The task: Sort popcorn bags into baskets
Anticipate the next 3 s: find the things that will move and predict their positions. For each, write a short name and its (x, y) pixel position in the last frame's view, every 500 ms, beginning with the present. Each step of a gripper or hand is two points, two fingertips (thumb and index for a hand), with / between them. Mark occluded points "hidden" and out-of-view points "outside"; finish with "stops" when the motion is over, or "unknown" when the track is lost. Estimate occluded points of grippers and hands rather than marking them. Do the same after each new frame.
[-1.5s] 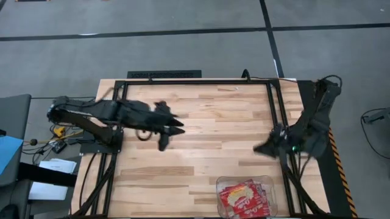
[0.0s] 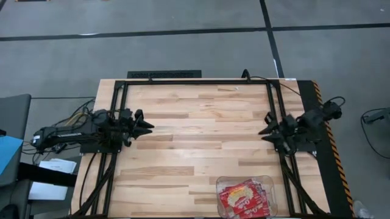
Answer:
human hand: outside outside outside outside (13, 211)/(5, 210) (24, 214)/(17, 209) (31, 215)/(27, 207)
robot's right gripper: (261, 139)/(258, 133) (247, 135)/(246, 130) (244, 126)/(244, 122) stops

